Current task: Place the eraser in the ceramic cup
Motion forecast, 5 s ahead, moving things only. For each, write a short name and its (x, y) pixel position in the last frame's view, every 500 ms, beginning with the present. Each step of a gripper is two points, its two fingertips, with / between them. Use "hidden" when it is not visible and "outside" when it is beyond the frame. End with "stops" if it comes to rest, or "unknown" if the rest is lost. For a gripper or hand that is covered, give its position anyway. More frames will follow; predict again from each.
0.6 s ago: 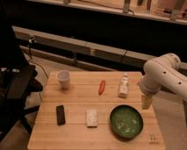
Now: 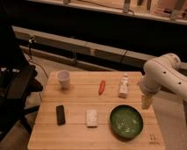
robot gripper: (144, 109)/(138, 84) (143, 109)/(136, 84) (141, 108)/(134, 83) (140, 108)/(133, 83) (138, 107)/(131, 83) (137, 106)/(129, 82) (135, 106)/(128, 82) (133, 105)/(126, 81) (132, 105)/(124, 81) (130, 104)/(122, 81) (126, 104)/(117, 81)

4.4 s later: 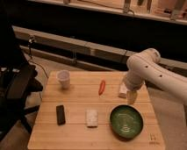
robot gripper: (131, 104)/(123, 81) (127, 104)/(118, 81) (123, 104)/(113, 82) (119, 104)/(108, 82) (115, 103)/(103, 83) (112, 103)/(98, 83) (108, 103)/(93, 84) (104, 102)/(88, 85) (100, 102)/(83, 85) (96, 102)/(79, 86) (93, 102)/(74, 86)

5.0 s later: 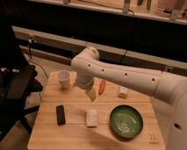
robot gripper: (93, 102)/(74, 86) (90, 102)/(71, 88) (88, 103)/(68, 90) (86, 104)/(66, 92) (84, 105)/(63, 94) (82, 105)/(61, 96) (80, 106)/(58, 98) (77, 107)/(55, 100) (75, 108)/(53, 102) (73, 109)/(50, 104) (71, 109)/(48, 106)

